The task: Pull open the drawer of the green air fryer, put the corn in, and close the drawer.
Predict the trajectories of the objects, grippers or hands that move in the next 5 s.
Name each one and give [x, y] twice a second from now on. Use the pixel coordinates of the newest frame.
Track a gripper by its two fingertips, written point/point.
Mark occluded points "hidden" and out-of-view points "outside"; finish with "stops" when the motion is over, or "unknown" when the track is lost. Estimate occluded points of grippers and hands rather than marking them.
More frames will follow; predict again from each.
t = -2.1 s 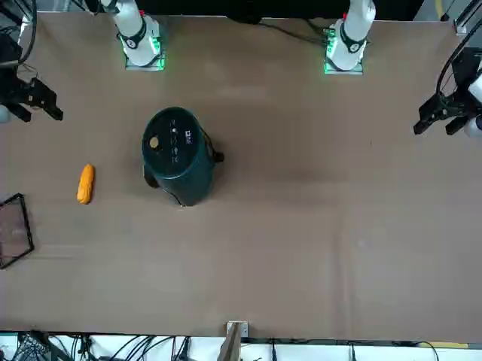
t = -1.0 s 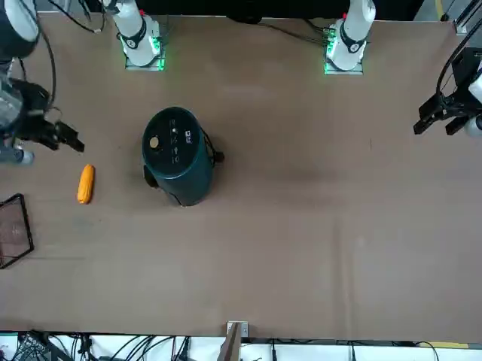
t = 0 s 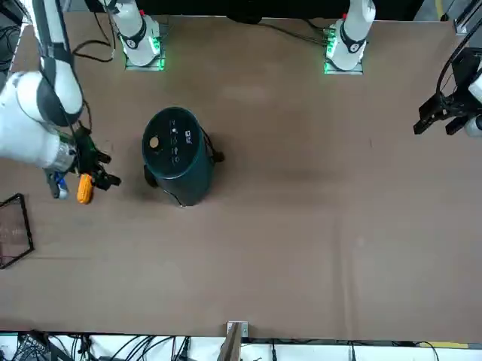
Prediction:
green air fryer drawer: [172, 176] [172, 176] [172, 176] [172, 176] [172, 176] [172, 176] [172, 176] [171, 176] [167, 177] [159, 178] [153, 179]
left gripper: [120, 182]/[110, 159] [133, 183]/[127, 158] [140, 184]/[135, 158] [144, 185]/[140, 159] [148, 185]/[145, 161] [153, 184]/[150, 164] [153, 181]/[152, 169] [151, 181]/[150, 170] [147, 182]/[145, 171] [137, 184]/[136, 172] [131, 185]/[129, 173]

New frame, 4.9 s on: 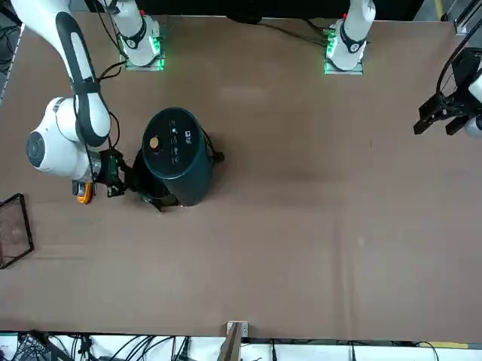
left gripper: [131, 185]/[130, 173] [129, 185]/[128, 173] [127, 186]/[125, 174] [126, 190]/[124, 171] [122, 193]/[118, 167] [109, 188]/[99, 168] [100, 185]/[86, 171] [98, 186]/[84, 177] [96, 188]/[83, 182] stops

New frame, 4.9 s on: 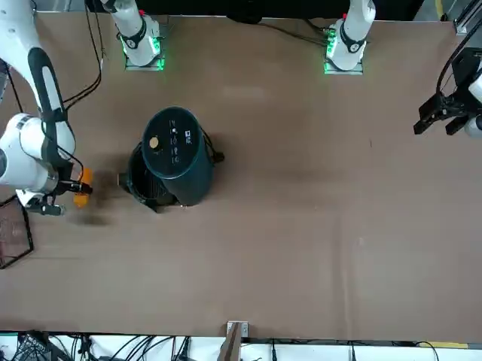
orange-yellow corn cob: [84, 187] [100, 181] [115, 176] [129, 171] [137, 173] [145, 176] [149, 179] stops
left gripper: [92, 190]/[79, 187] [108, 184]/[96, 181] [123, 177]/[111, 175] [136, 171]/[124, 171] [145, 173]/[130, 173] [148, 173]/[131, 173] [136, 171]/[120, 170] [120, 175]/[108, 165] [110, 187]/[101, 163] [110, 193]/[106, 167] [116, 195]/[113, 168]

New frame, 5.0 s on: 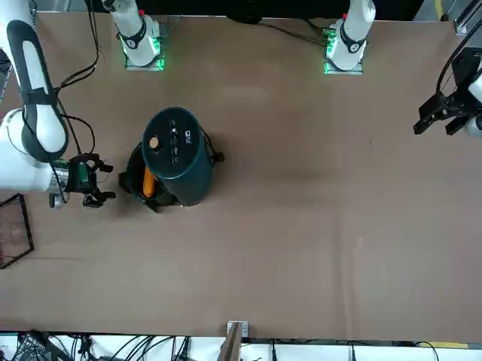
orange-yellow corn cob: [149, 179] [149, 179] [149, 179] [149, 180] [150, 180] [151, 180] [155, 177] [157, 174] [160, 174] stops
green air fryer drawer: [148, 179] [148, 179] [149, 179] [149, 180] [150, 180] [151, 180] [155, 178] [158, 176] [162, 176] stops
left gripper: [116, 195]/[113, 168] [124, 197]/[121, 171] [126, 192]/[124, 174] [128, 189]/[126, 176] [129, 189]/[127, 176] [130, 189]/[128, 176] [135, 187]/[133, 174] [139, 186]/[136, 173] [142, 185]/[140, 172] stops

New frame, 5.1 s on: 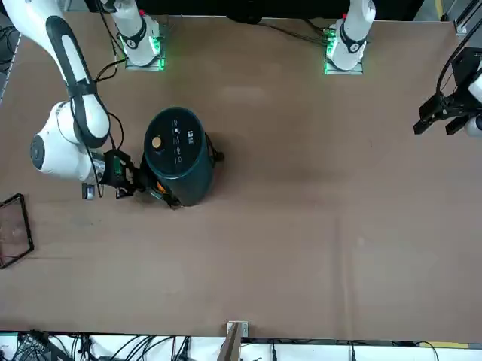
left gripper: [144, 185]/[142, 172] [145, 183]/[142, 171] [147, 182]/[145, 169] [148, 182]/[146, 169] [154, 182]/[151, 169] [154, 182]/[152, 169] [155, 185]/[152, 164] [153, 183]/[149, 157] [137, 175]/[131, 149] [100, 159]/[82, 140] [76, 144]/[54, 139]

